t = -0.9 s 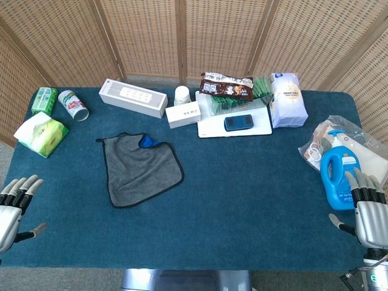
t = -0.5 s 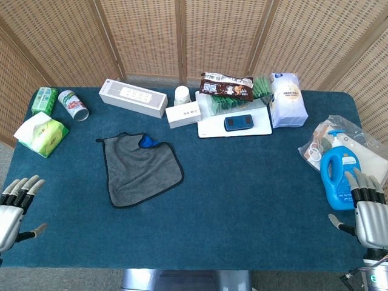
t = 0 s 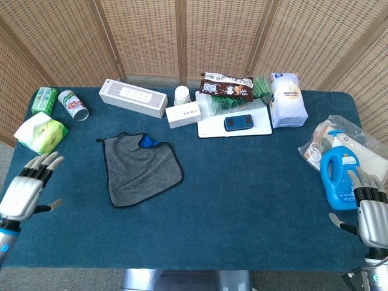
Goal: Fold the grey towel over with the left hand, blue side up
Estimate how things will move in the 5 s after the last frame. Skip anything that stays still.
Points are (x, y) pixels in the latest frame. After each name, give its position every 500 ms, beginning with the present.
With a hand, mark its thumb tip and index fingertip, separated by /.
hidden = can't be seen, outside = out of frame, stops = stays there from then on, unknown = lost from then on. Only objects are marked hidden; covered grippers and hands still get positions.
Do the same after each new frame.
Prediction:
left hand: (62, 201)/(64, 158) (107, 163)/(119, 129) (126, 156)/(146, 126) (138, 147)/(153, 127) (144, 142)/(155, 130) (147, 139)/(151, 135) (147, 139)/(151, 135) (143, 144)/(147, 140) (138, 154)/(143, 149) (127, 170)/(133, 164) (122, 183)/(128, 177)
right hand: (330, 213)/(348, 171) (330, 210)/(349, 167) (332, 208)/(351, 166) (334, 208)/(354, 165) (332, 209)/(351, 166) (330, 210)/(349, 167) (329, 210)/(347, 168) (327, 211)/(344, 169) (326, 212)/(341, 170) (324, 213)/(338, 170) (324, 213)/(338, 170)

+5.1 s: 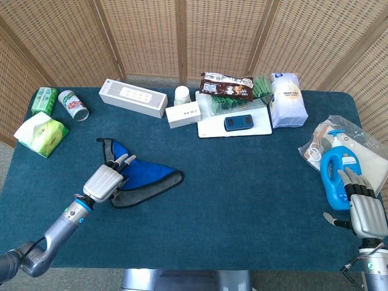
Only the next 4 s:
left hand: (121, 186)/(127, 179) (118, 195)/(124, 189) (113, 198)/(119, 193) (110, 201)/(117, 195) (106, 203)/(114, 195) (101, 206)/(124, 178) (99, 200)/(122, 166) (86, 192)/(98, 154) (70, 193)/(75, 152)
right hand: (324, 213)/(338, 170) (324, 213)/(338, 170) (324, 213)/(338, 170) (324, 213)/(338, 170) (323, 213)/(337, 170) (323, 214)/(337, 171) (322, 214)/(336, 171) (320, 215)/(333, 172) (317, 215)/(330, 172)

